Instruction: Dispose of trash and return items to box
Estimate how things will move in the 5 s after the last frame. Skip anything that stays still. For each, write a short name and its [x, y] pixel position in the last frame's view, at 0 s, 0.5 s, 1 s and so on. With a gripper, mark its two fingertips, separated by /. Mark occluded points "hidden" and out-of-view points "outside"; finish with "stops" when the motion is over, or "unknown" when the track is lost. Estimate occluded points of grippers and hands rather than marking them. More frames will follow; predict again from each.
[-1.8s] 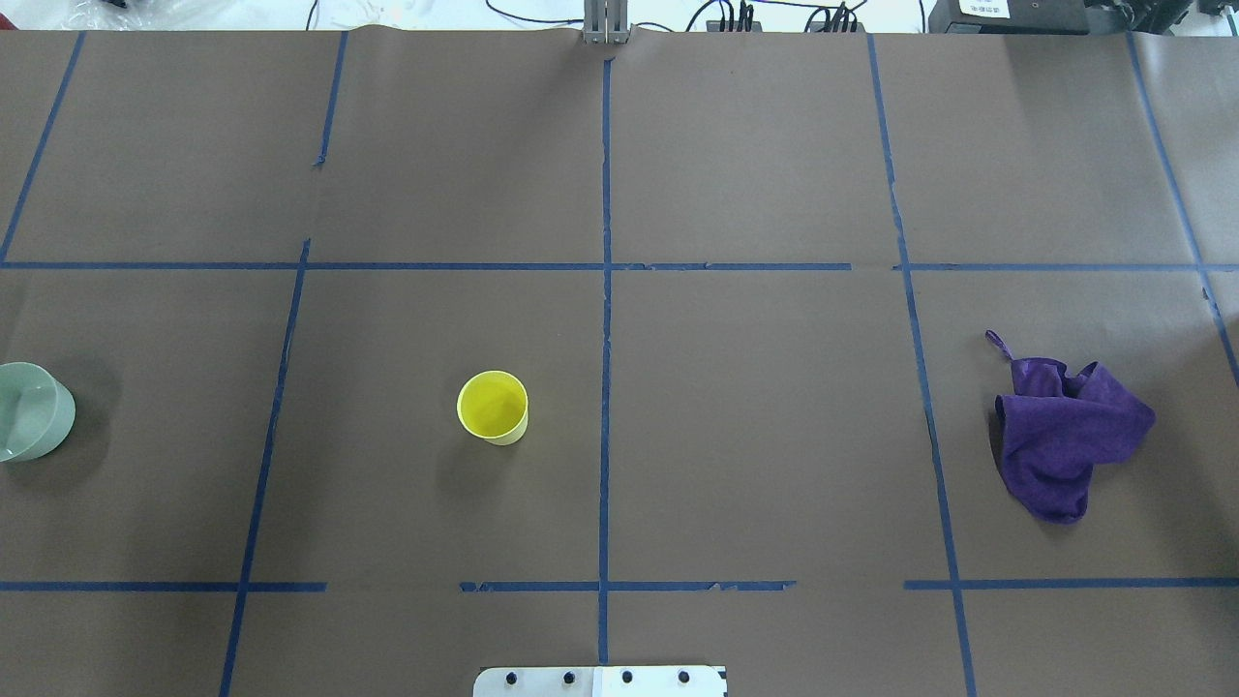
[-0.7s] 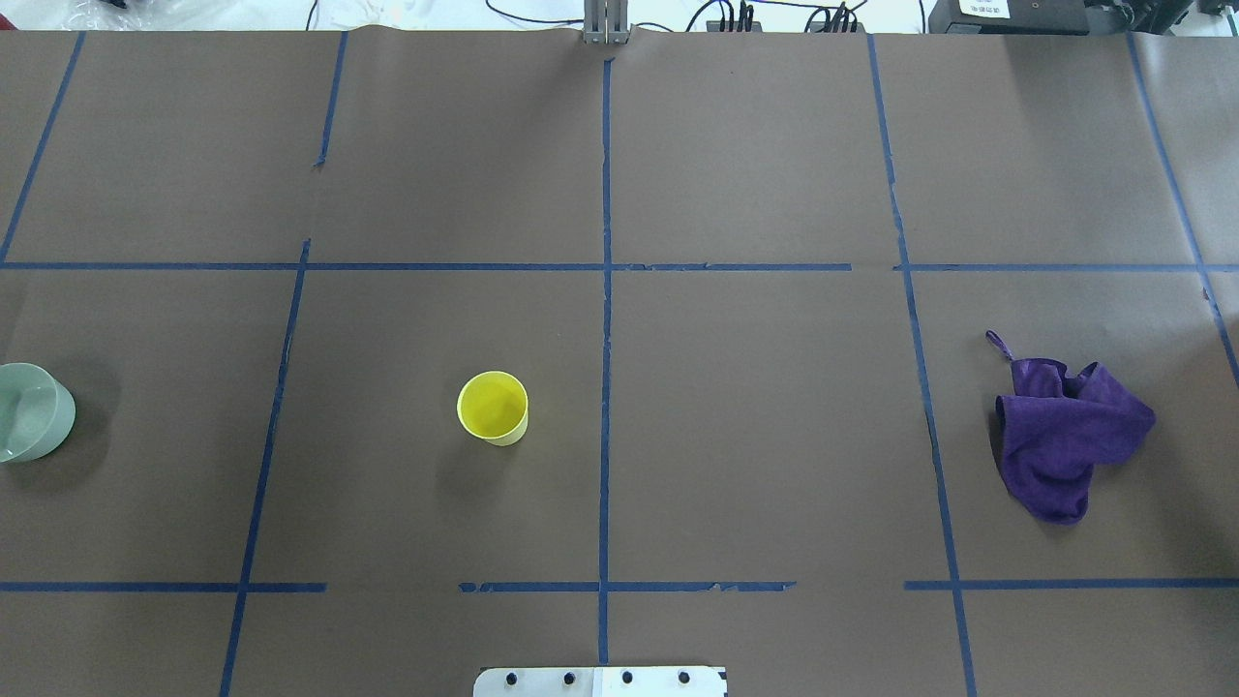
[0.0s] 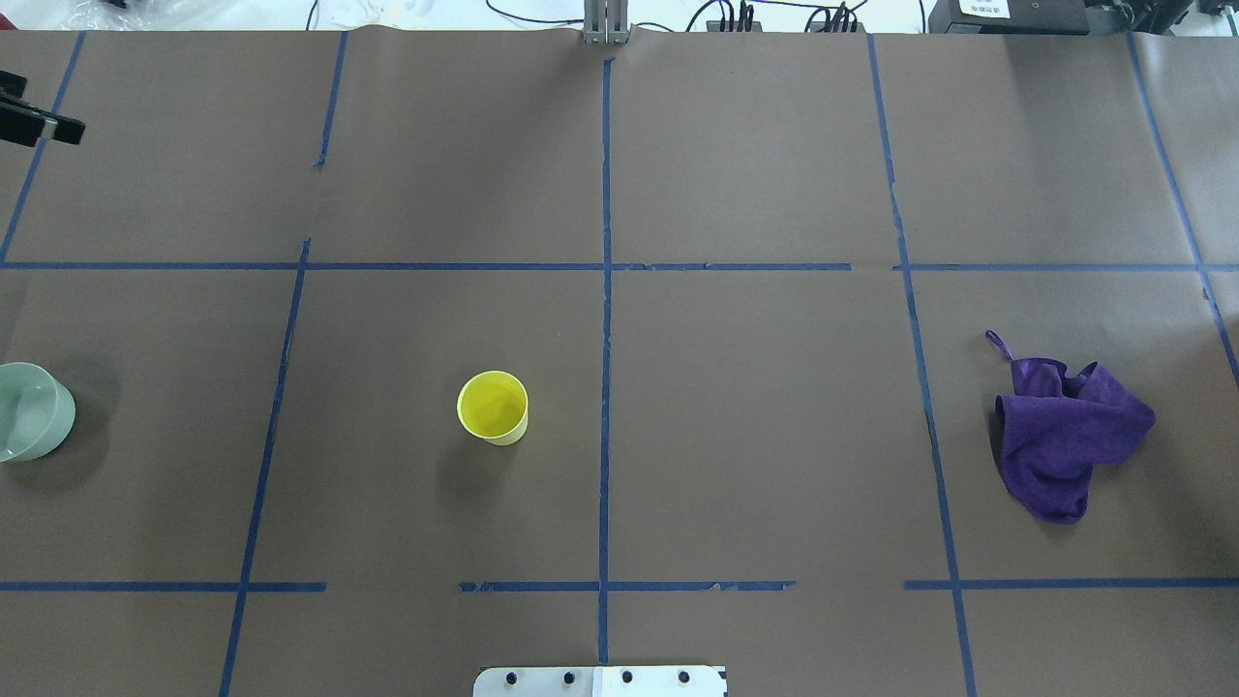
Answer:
yellow cup: [494, 409] [494, 409] [494, 409] [479, 392] [425, 333] [370, 274] [331, 230] hidden hidden hidden hidden
left gripper: [83, 134]/[27, 87] [321, 214]/[311, 201] [415, 284]/[409, 274] [457, 324]/[453, 313] [403, 286]/[402, 274] [349, 247]/[352, 235] [310, 219]/[316, 207] outside outside outside outside

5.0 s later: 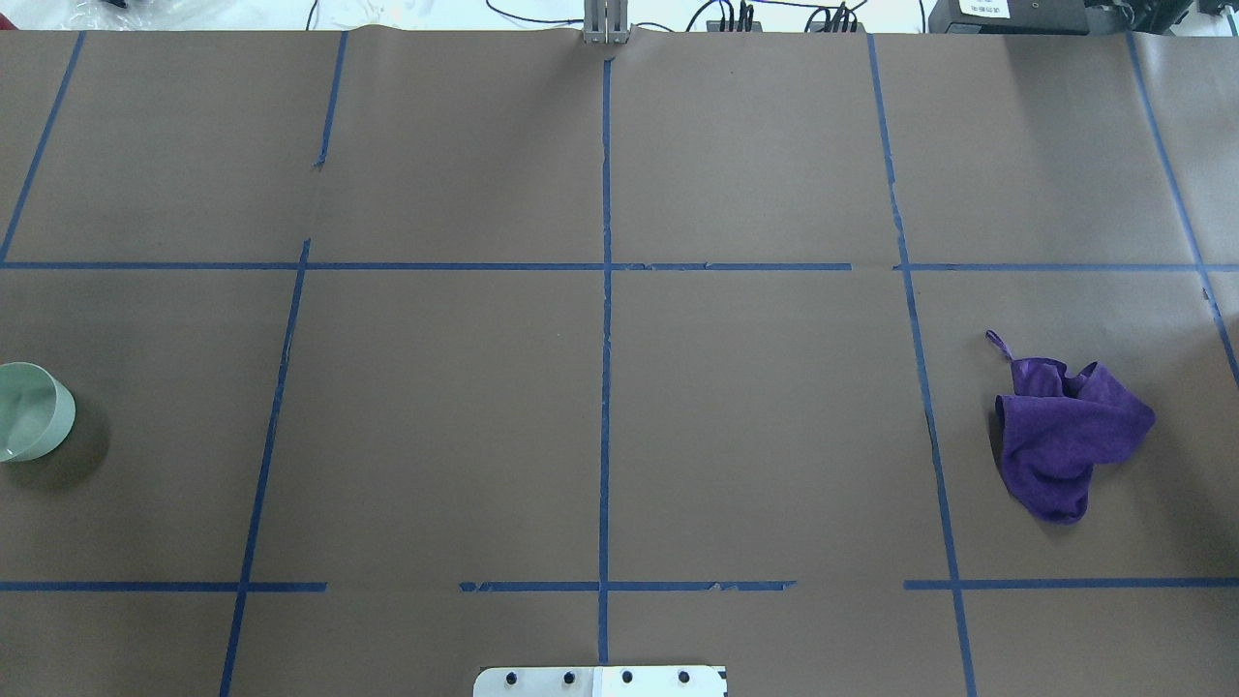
purple cloth: [1067, 432] [1067, 432] [1067, 432] [1067, 432] [1067, 432] [1067, 432] [1064, 432] [1073, 419] [1191, 330] hidden hidden
right gripper: outside outside outside outside [1100, 370]/[1111, 378] [1074, 404]/[1087, 412] [1074, 420]/[1080, 429] [1093, 408]/[1097, 418] outside outside outside

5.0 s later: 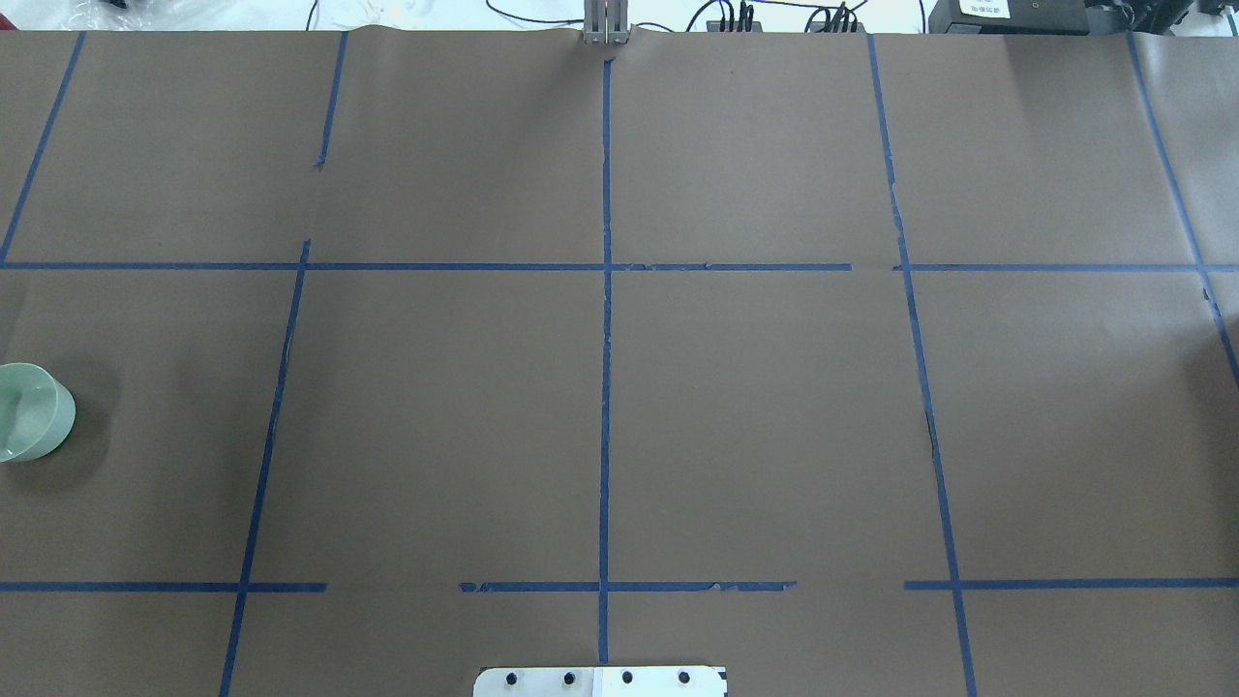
pale green bowl: [25, 412] [25, 412] [25, 412] [29, 410] [33, 409] [53, 421] [41, 426] [2, 383] hidden hidden hidden
left gripper: outside outside [12, 366]/[6, 358] outside outside [15, 393]/[10, 383] outside outside outside outside outside

